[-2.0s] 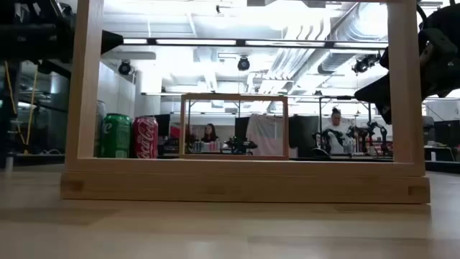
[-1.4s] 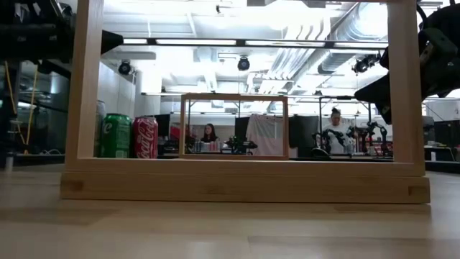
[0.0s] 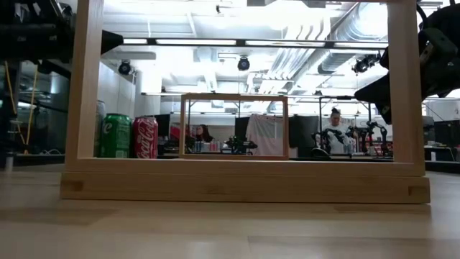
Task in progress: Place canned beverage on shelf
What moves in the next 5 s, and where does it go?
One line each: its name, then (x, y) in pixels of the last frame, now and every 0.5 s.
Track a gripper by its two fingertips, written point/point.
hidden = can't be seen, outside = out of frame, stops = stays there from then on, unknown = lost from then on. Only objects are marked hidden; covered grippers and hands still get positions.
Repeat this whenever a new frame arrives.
slim silver can: (93, 132) (93, 132) (93, 132) (93, 132) (93, 132) (93, 132) (93, 132) (93, 132) (93, 132) (94, 119) (96, 88)
robot's left gripper: (124, 40)/(124, 39) (124, 40)/(124, 39) (124, 39)/(124, 38) (123, 32)/(123, 32) (131, 11)/outside (124, 40)/(143, 36) (80, 71)/(105, 76) (84, 92)/(109, 93) (80, 102)/(106, 105) (76, 112)/(102, 114) (83, 103)/(102, 104)

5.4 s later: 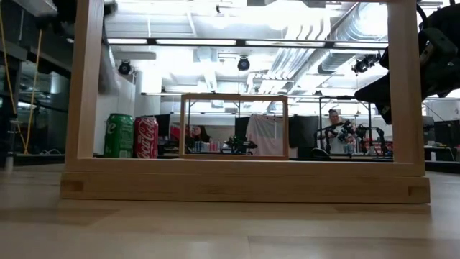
slim silver can: (98, 63) (160, 1) hidden hidden hidden (195, 40) (197, 92) (194, 104) (195, 115) (196, 121) (196, 125)
robot's left gripper: (90, 42)/(107, 38) outside outside outside (191, 3)/outside (190, 31)/(190, 18) (194, 79)/(201, 74) (187, 86)/(202, 83) (188, 92)/(203, 89) (190, 108)/(208, 108) (189, 110)/(211, 109)
robot's right gripper: (355, 98)/(355, 98) (355, 98)/(355, 98) (355, 98)/(355, 98) (348, 74)/(348, 74) outside outside (286, 7)/(286, 7) (286, 11)/(286, 11) (286, 15)/(286, 15) stops

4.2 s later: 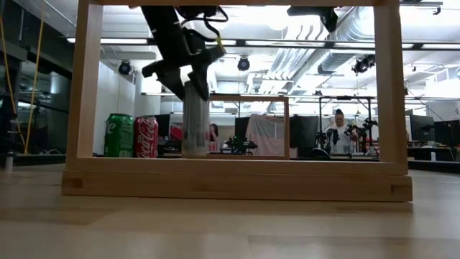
robot's left gripper: (190, 100)/(206, 99) (190, 110)/(209, 110) (188, 110)/(211, 108) (186, 87)/(208, 83) (176, 45)/(194, 36) (190, 62)/(192, 56) (191, 96)/(193, 100) (195, 92)/(198, 95) (201, 99)/(204, 100) (200, 99)/(205, 99) (192, 90)/(204, 86)
robot's right gripper: (286, 15)/(286, 15) (286, 16)/(286, 16) (286, 16)/(286, 16) (286, 16)/(286, 16) (285, 15)/(285, 15) (278, 29)/(278, 29) stops

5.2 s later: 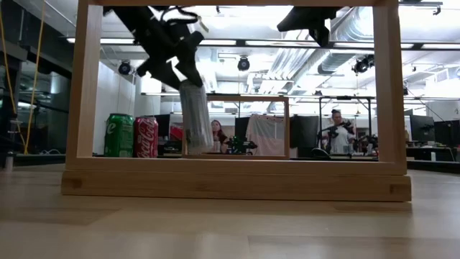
slim silver can: (196, 115) (198, 109) (200, 118) (201, 126) stops
robot's left gripper: (187, 87)/(201, 83) (194, 80)/(209, 80) (196, 96)/(212, 98) (195, 99)/(212, 101) (195, 100)/(215, 102) (194, 92)/(214, 93) (188, 49)/(205, 43) outside outside outside outside
robot's right gripper: (277, 30)/(277, 30) (277, 31)/(277, 31) (277, 31)/(277, 31) (278, 32)/(278, 32) (278, 32)/(278, 32) (278, 32)/(278, 32) (277, 32)/(277, 32) (276, 28)/(276, 29) (269, 12)/(269, 12) outside outside

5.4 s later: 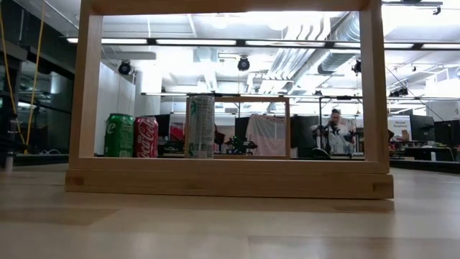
slim silver can: hidden hidden hidden hidden hidden hidden hidden hidden hidden (264, 59) (258, 110)
robot's right gripper: outside outside outside outside outside outside outside outside outside (276, 40)/(271, 47) (261, 93)/(261, 95)

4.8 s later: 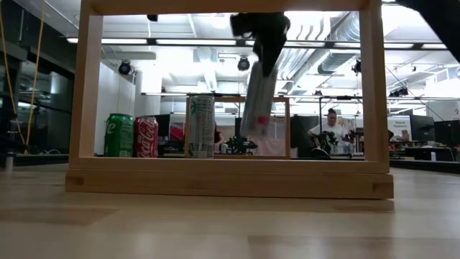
slim silver can: (259, 99) (257, 127) stops
robot's right gripper: (265, 80)/(263, 84) (259, 104)/(261, 105) (258, 105)/(260, 108) (257, 106)/(259, 108) (258, 104)/(262, 109) (256, 104)/(260, 109) (255, 102)/(259, 110) (256, 99)/(263, 108) (247, 70)/(264, 80) (240, 65)/(265, 70) (249, 76)/(278, 81)

